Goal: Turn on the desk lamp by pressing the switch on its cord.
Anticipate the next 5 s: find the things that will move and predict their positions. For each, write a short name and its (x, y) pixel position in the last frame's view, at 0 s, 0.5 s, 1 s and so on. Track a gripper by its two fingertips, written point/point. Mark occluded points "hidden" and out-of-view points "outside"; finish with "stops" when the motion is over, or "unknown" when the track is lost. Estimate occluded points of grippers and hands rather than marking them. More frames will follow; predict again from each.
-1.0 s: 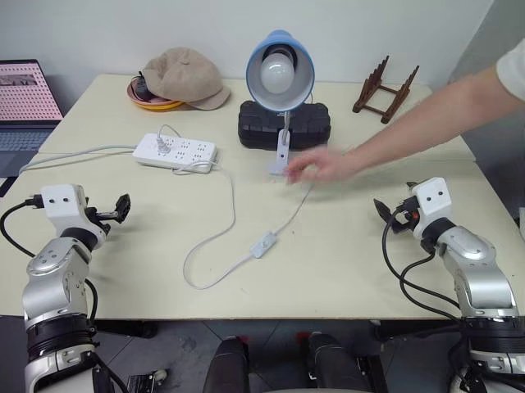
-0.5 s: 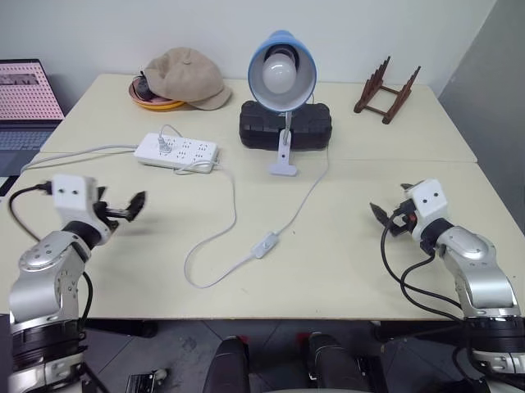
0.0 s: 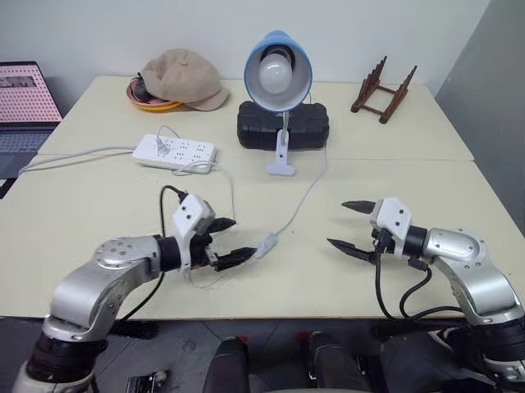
white inline cord switch: (264, 245) (264, 245) (266, 246) (275, 241) (286, 221) (298, 202) (303, 193) (304, 193) (305, 195) (300, 192) (287, 197)
left gripper: (258, 250)/(236, 222) (267, 257)/(250, 239) (270, 259)/(259, 247) (272, 249)/(266, 244) (284, 230)/(279, 229) (296, 212)/(291, 213) (300, 204)/(296, 207) (302, 205)/(297, 208) (303, 207)/(298, 210) (298, 203)/(293, 206) (286, 205)/(282, 207)
right gripper: (326, 239)/(341, 204) (326, 260)/(338, 221) (328, 263)/(342, 224) (325, 253)/(336, 217) (315, 230)/(319, 203) (304, 208)/(303, 190) (300, 198)/(296, 186) (300, 198)/(297, 191) (301, 203)/(298, 198) (313, 217)/(310, 214) (325, 223)/(345, 190)

